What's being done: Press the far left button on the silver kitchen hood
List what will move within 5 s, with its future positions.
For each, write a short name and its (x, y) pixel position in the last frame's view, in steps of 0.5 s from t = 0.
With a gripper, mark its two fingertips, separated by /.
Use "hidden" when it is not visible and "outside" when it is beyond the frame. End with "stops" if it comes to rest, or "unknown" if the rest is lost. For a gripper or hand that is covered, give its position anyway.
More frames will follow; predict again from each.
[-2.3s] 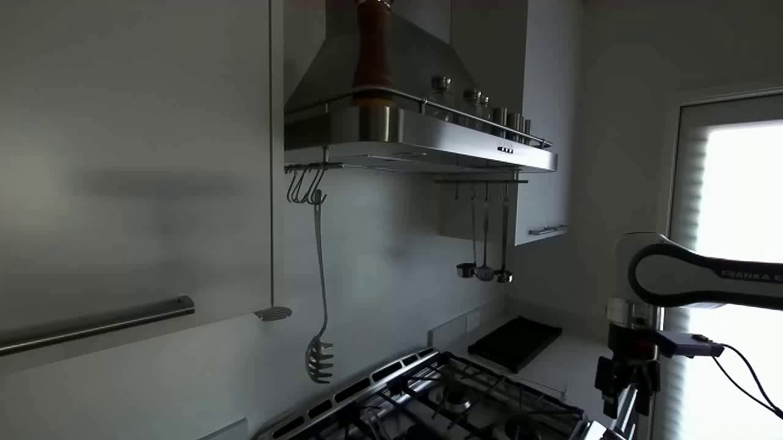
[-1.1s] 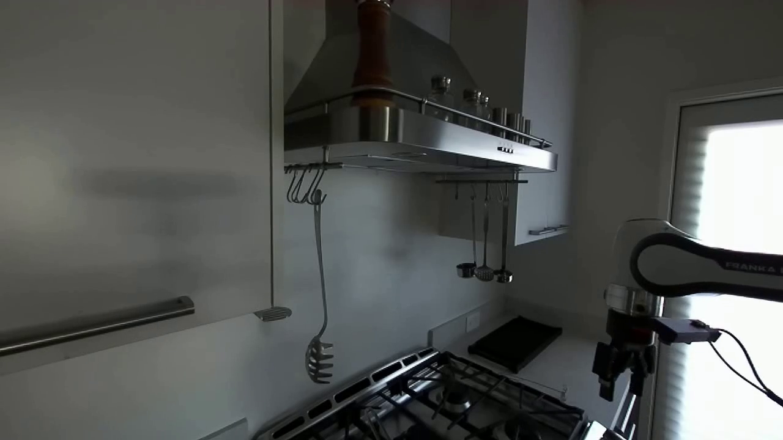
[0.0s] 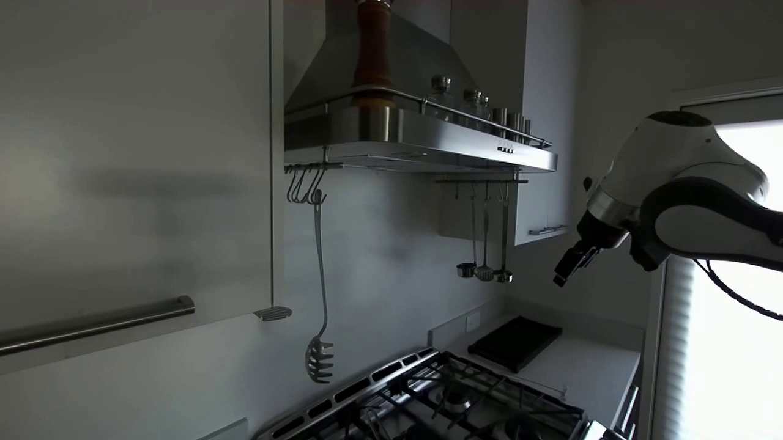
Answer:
gripper: (580, 265)/(558, 283) (574, 262)/(553, 281) (566, 225)/(544, 241) (549, 184)/(526, 199) (527, 166)/(513, 174) (509, 160)/(509, 160) (509, 151)/(509, 151) stops

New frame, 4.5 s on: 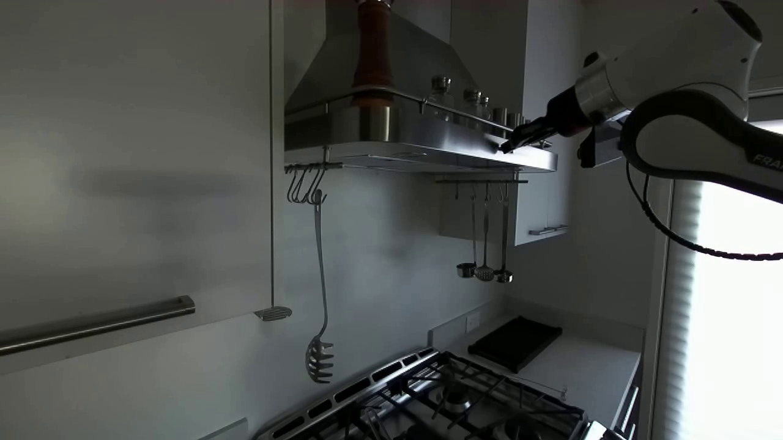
gripper: (504, 149)/(504, 149) (503, 150)/(503, 150) (502, 151)/(501, 151) (501, 151)/(501, 151) (500, 152)/(500, 152) (500, 152)/(500, 152) (500, 152)/(500, 152) (500, 154)/(500, 154) (501, 155)/(498, 156) (519, 145)/(502, 150) (558, 151)/(533, 159)

